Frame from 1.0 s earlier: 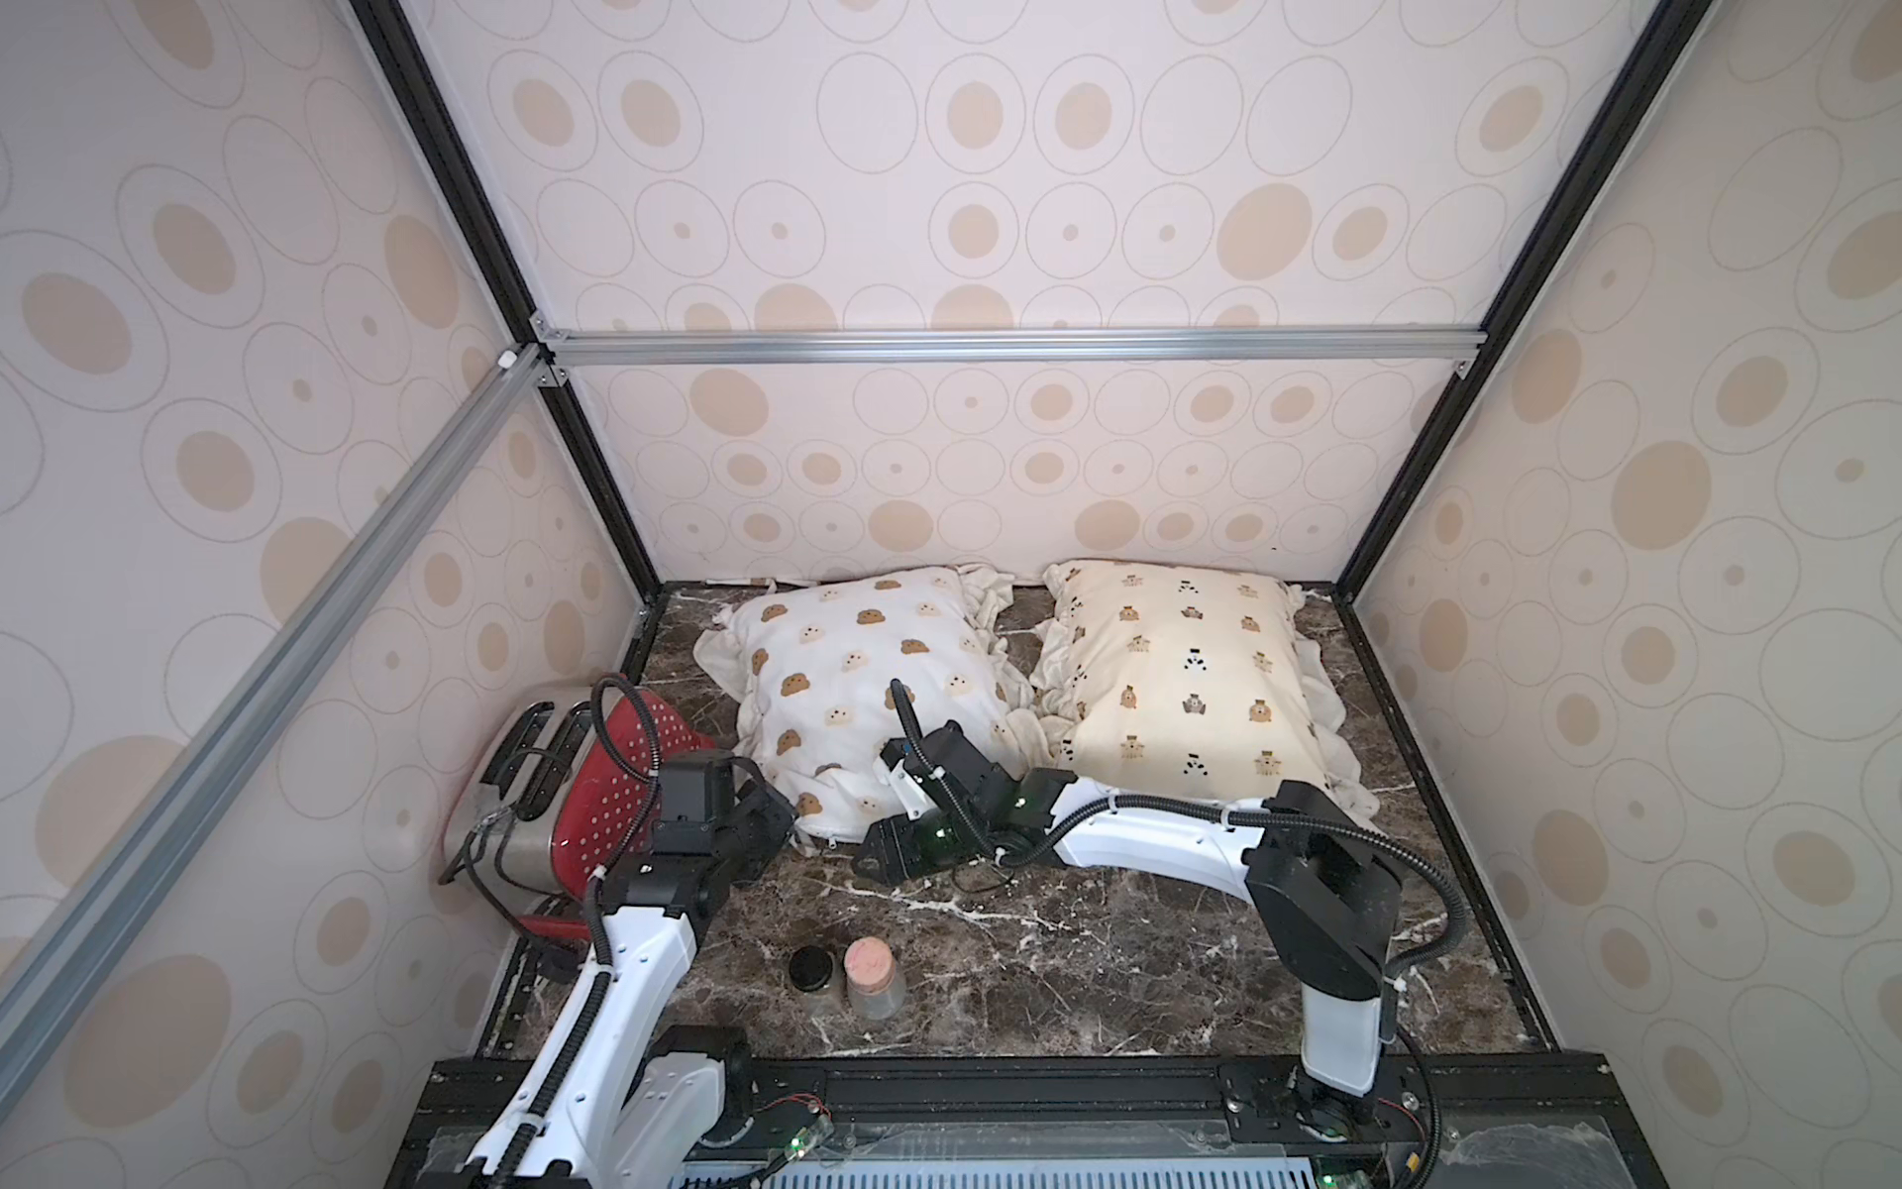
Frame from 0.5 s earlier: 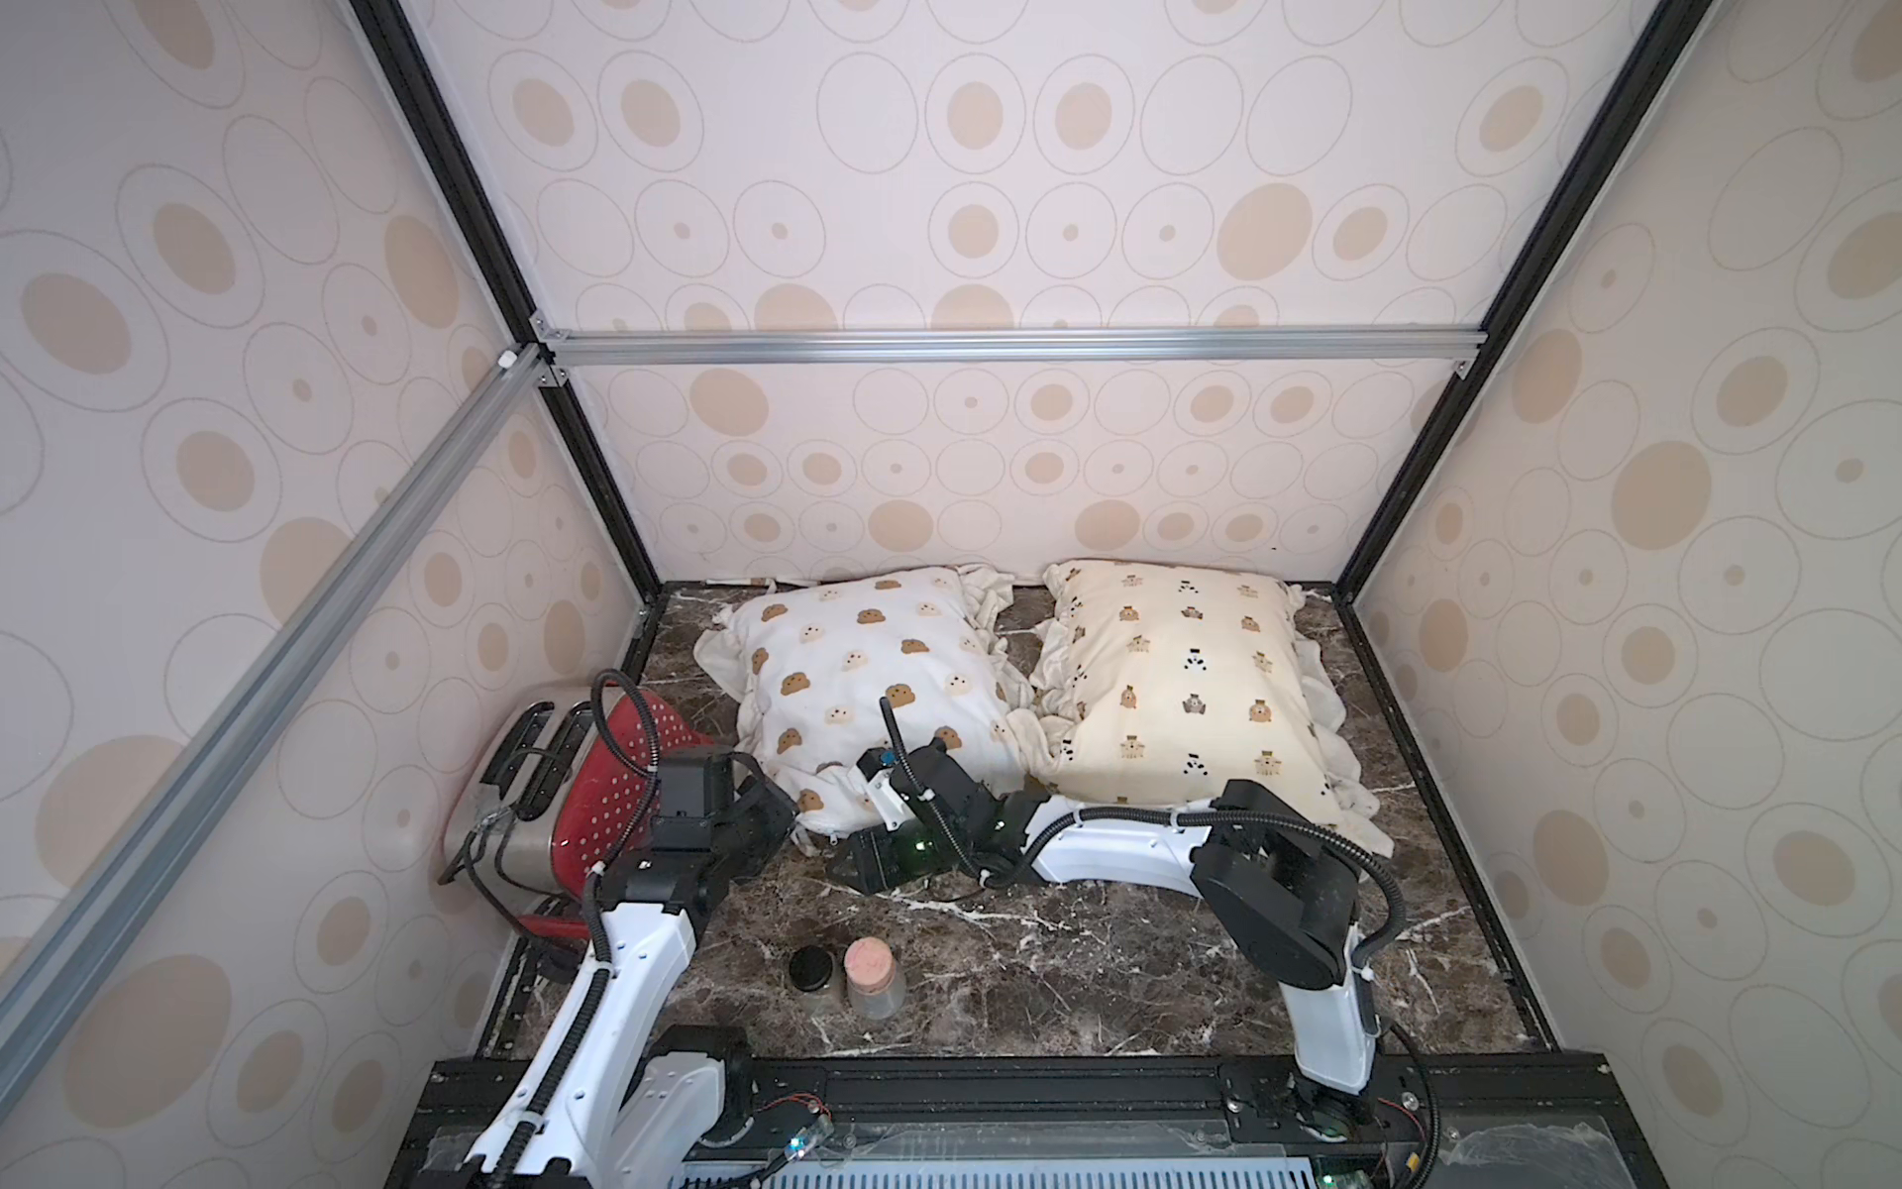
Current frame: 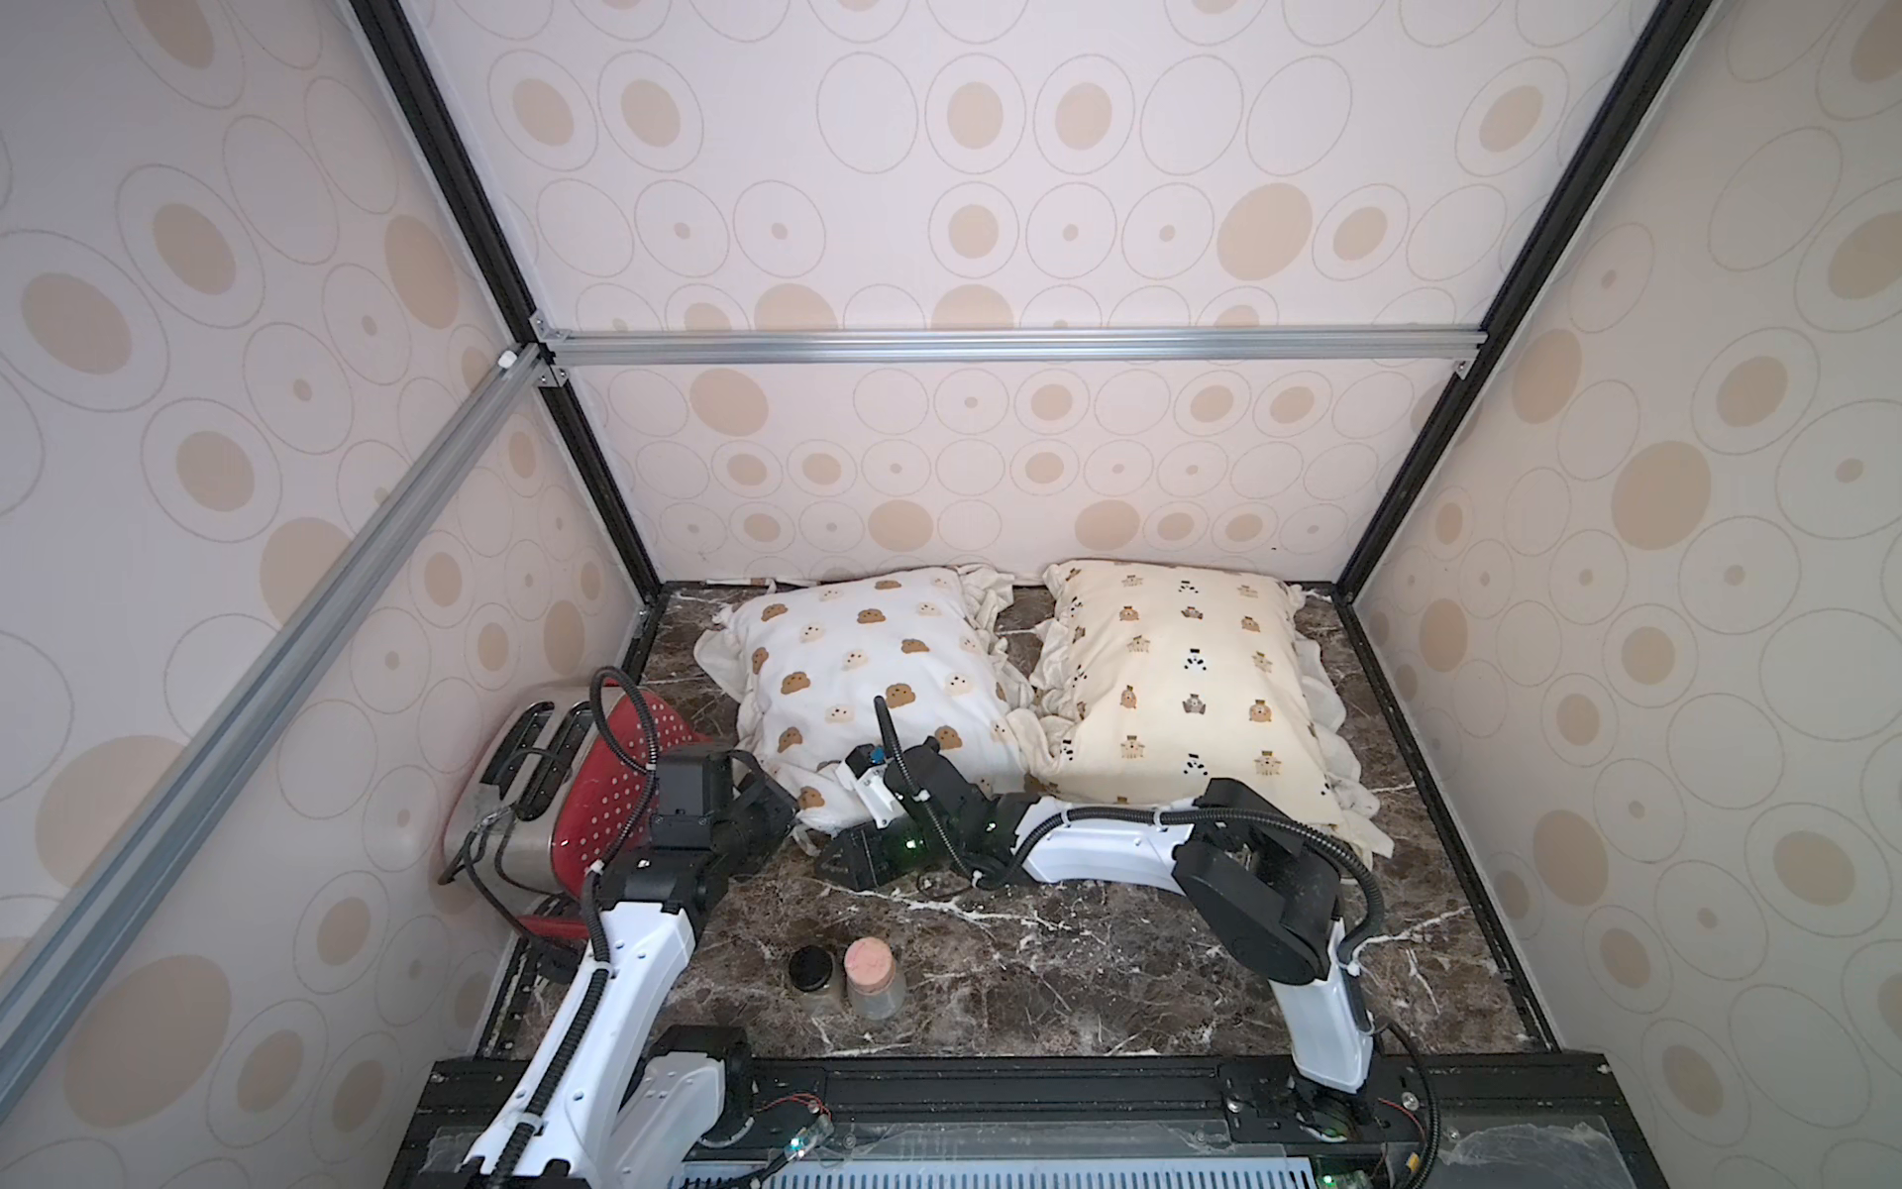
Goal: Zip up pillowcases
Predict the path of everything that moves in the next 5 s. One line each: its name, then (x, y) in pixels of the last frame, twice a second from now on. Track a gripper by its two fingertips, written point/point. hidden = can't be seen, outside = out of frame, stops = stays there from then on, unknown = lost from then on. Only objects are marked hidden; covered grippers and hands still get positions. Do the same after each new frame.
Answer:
robot's left gripper: (791, 804)/(793, 802) (791, 804)/(793, 802) (791, 804)/(793, 802) (791, 804)/(792, 802) (786, 797)/(788, 795) (782, 792)/(784, 791) (773, 784)/(775, 782) (759, 787)/(761, 785) (748, 797)/(750, 795) stops
robot's right gripper: (812, 871)/(838, 861) (808, 856)/(825, 850) (815, 849)/(820, 847) (824, 843)/(826, 842) (844, 848)/(845, 848) (860, 852)/(861, 851) (883, 851)/(884, 851) (908, 849)/(909, 849) (934, 843)/(936, 843) (968, 835)/(969, 835) (989, 801)/(991, 801)

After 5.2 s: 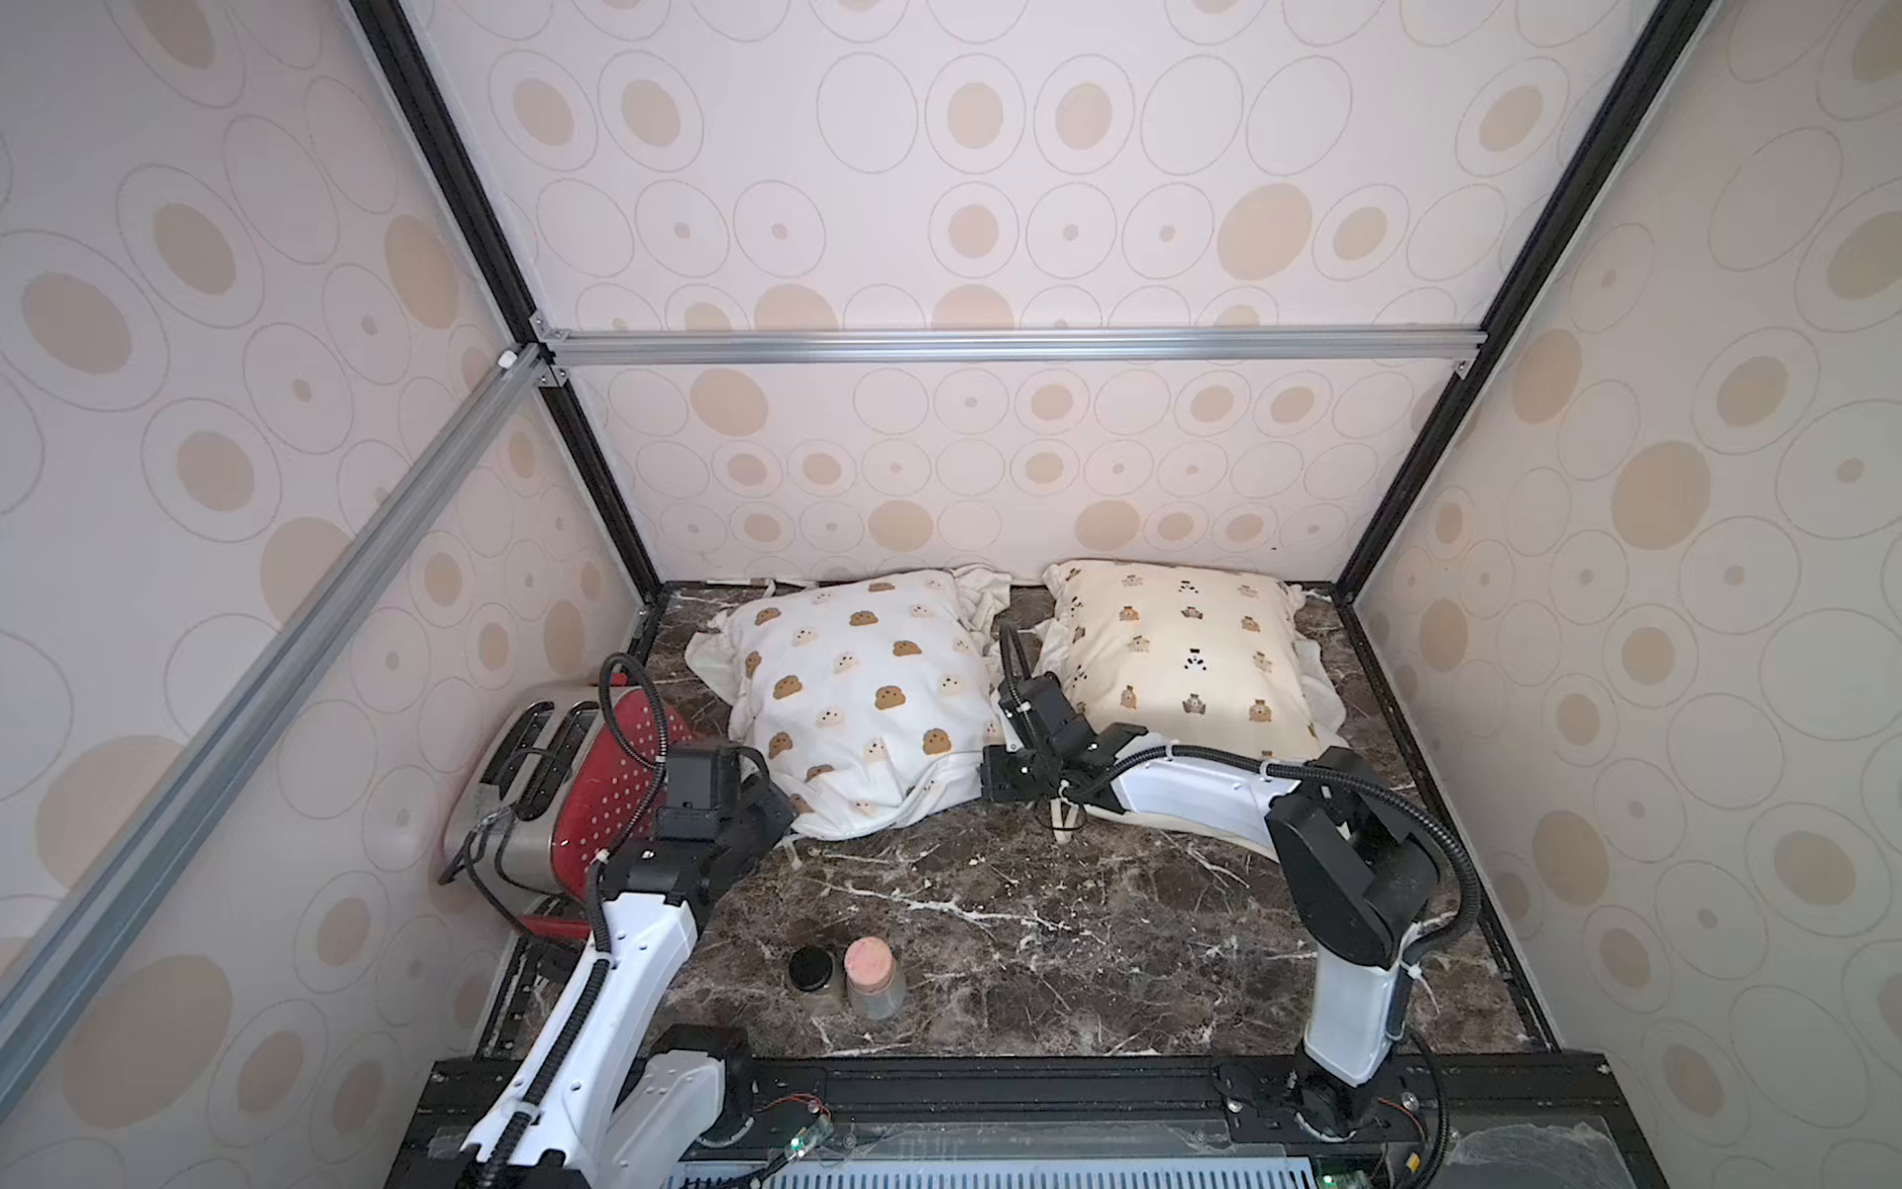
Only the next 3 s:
robot's left gripper: (779, 809)/(780, 807) (805, 812)/(806, 811) (735, 832)/(791, 790) (651, 801)/(733, 760) (648, 800)/(726, 775) (679, 764)/(756, 748) (683, 755)/(758, 740)
robot's right gripper: (982, 778)/(983, 778) (991, 752)/(992, 752) (999, 744)/(1043, 738) (1230, 719)/(1306, 746) (1254, 750)/(1332, 766) (1216, 743)/(1290, 748) (1211, 736)/(1284, 740)

